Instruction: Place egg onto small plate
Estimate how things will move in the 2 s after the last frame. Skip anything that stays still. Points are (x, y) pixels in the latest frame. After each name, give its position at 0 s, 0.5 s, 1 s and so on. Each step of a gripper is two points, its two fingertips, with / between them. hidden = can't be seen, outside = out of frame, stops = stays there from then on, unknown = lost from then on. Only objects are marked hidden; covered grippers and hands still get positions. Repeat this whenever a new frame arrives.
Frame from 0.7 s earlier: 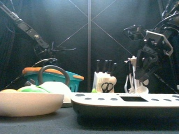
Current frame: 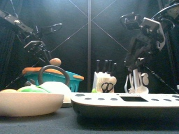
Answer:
brown egg: (55, 62) (64, 47) (80, 58) (96, 94) (93, 94)
small green toy fruit: (94, 92) (94, 92) (109, 93) (134, 94) (135, 94)
left gripper: (50, 65)/(55, 61) (59, 51)/(62, 47) (69, 46)/(72, 43) (78, 52)/(80, 50) (78, 52)/(81, 50)
right gripper: (126, 65)/(130, 70) (108, 45)/(113, 54) (97, 33)/(102, 45) (101, 42)/(107, 54) (108, 55)/(115, 66)

